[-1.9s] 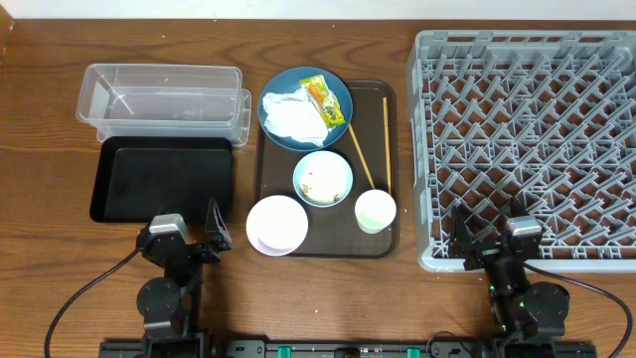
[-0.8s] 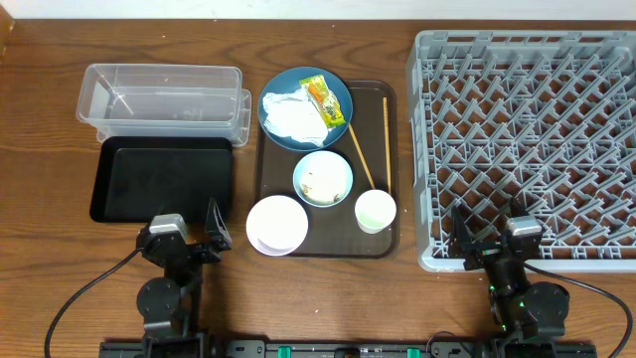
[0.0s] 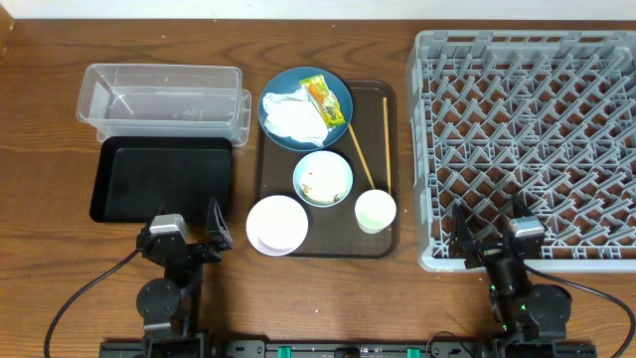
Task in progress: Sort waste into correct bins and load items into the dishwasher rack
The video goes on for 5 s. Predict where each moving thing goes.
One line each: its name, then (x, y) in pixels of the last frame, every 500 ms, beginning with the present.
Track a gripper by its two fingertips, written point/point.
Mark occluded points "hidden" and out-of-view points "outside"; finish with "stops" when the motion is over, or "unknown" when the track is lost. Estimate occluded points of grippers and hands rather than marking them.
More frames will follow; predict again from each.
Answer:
crumpled white napkin: (294, 116) (294, 116) (294, 116) (294, 116) (294, 116) (294, 116) (296, 119) (298, 120) (297, 105) (208, 73) (193, 98)
robot's left gripper: (164, 206)/(211, 199) (163, 190)/(213, 186) (182, 112)/(235, 117) (251, 76)/(297, 83) (295, 87)/(335, 89) (286, 102)/(325, 100) (288, 108)/(321, 105) (301, 112)/(304, 112) (290, 79)/(291, 79) (190, 52)/(191, 52) (165, 88)/(193, 72)
robot's right gripper: (456, 205)/(510, 196) (457, 201)/(514, 189) (453, 165)/(510, 145) (447, 148)/(499, 131) (442, 160)/(492, 145) (441, 162)/(491, 147) stops

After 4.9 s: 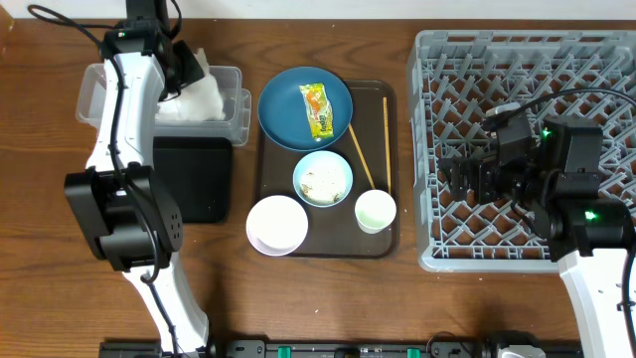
yellow-green snack wrapper: (317, 110) (317, 110) (317, 110) (318, 111) (322, 111) (308, 107) (195, 70) (188, 103) hidden (188, 103) (188, 103)
robot's left gripper: (166, 88)/(192, 73) (201, 71)/(233, 60) (290, 95)/(321, 95) (296, 107)/(328, 108) (311, 111)/(318, 111) (296, 97)/(297, 97) (177, 66)/(179, 65) (164, 96)/(184, 84) (230, 116)/(253, 110) (317, 157)/(342, 159) (349, 198)/(372, 202)

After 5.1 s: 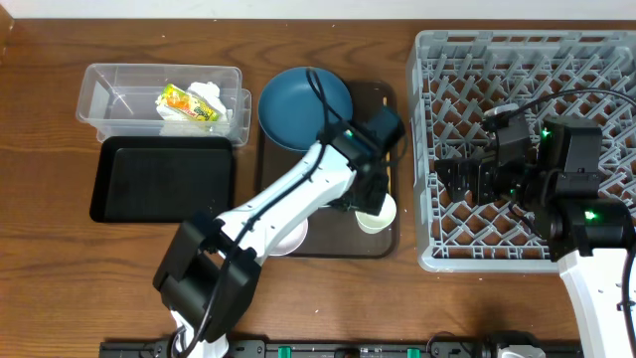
white cup: (375, 211) (374, 212) (361, 169) (357, 141) (363, 134) (364, 133) (370, 125) (407, 109) (442, 140) (466, 180) (461, 198)
robot's left gripper: (348, 201)/(371, 207) (353, 207)/(355, 207) (341, 174)/(342, 174) (331, 142)/(332, 142) (341, 140)/(342, 140) (342, 140)/(343, 140) (342, 141)/(344, 138) (338, 142)/(343, 138) (291, 143)/(305, 140) (272, 145)/(287, 142) (270, 147)/(285, 144)
robot's right gripper: (436, 164)/(484, 151) (436, 167)/(483, 155) (426, 161)/(469, 150) (398, 148)/(411, 126) (379, 157)/(383, 127) (365, 158)/(367, 132) (366, 150)/(367, 125) (415, 116)/(421, 102) (446, 143)/(470, 147) (463, 189)/(496, 192) (450, 196)/(480, 198)

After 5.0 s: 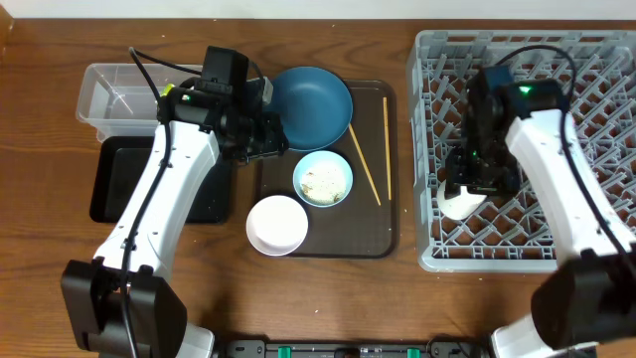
white cup: (461, 198) (449, 211) stops
light blue bowl: (323, 179) (323, 179) (323, 179) (323, 179) (323, 179) (323, 179) (323, 179) (323, 179) (324, 177) (314, 174) (262, 157)
leftover rice: (322, 183) (322, 183) (322, 183) (322, 183) (322, 183) (322, 183) hidden hidden hidden hidden (260, 163)
robot's left gripper: (270, 147)/(285, 144) (269, 148)/(284, 145) (268, 147)/(284, 144) (270, 144)/(286, 143) (327, 173)/(349, 185) (340, 183)/(359, 195) (344, 186)/(357, 195) (345, 189)/(355, 196) (348, 192)/(349, 193) (350, 183)/(351, 183) (276, 151)/(277, 151)
robot's right gripper: (450, 196)/(480, 198) (438, 203)/(485, 206) (422, 130)/(463, 131) (370, 130)/(409, 124) (447, 108)/(491, 116) (480, 114)/(528, 123) (480, 117)/(528, 126) stops

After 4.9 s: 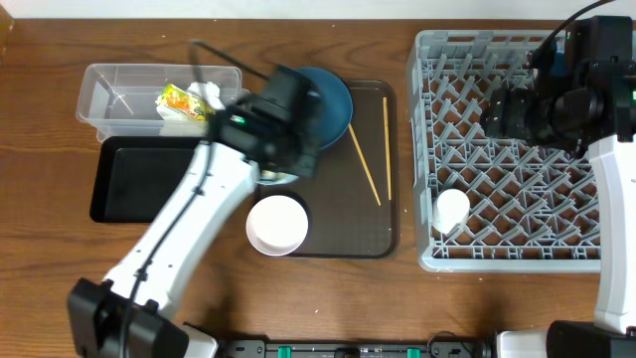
light blue bowl: (275, 155) (211, 164) (189, 165) (188, 159) (164, 148) (158, 140) (159, 141) (160, 144) (168, 142) (235, 151) (320, 171)
leftover rice: (273, 161) (206, 170) (181, 175) (180, 179) (164, 190) stops
robot's left gripper: (295, 155)/(297, 156) (209, 149)/(210, 149) (195, 147)/(196, 147) (179, 141)/(179, 141) (148, 135)/(148, 134) (143, 128)/(142, 128) (142, 128)/(142, 127) (143, 131)/(143, 131) (143, 130)/(142, 129) (251, 124)/(252, 124) (346, 183)/(347, 183)

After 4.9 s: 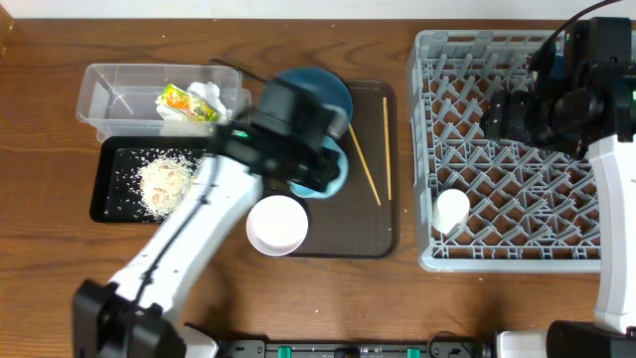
light blue bowl: (317, 167) (330, 186) (345, 202) stops
dark blue plate: (305, 108) (305, 108) (305, 108) (305, 108) (305, 108) (305, 108) (304, 120) (307, 127) (391, 103) (527, 62) (568, 77)
robot's left gripper: (339, 175)/(340, 175) (364, 209)/(365, 209) (349, 197)/(362, 206) (324, 169)/(346, 179) (245, 151)/(277, 150) (194, 155)/(231, 145) stops
robot's right gripper: (482, 122)/(530, 131) (482, 122)/(530, 130) (482, 122)/(530, 131) (480, 121)/(528, 130) (382, 134)/(421, 128) (332, 125)/(364, 121) (338, 136)/(354, 138) (349, 133)/(349, 133) (432, 60)/(432, 60) outside outside

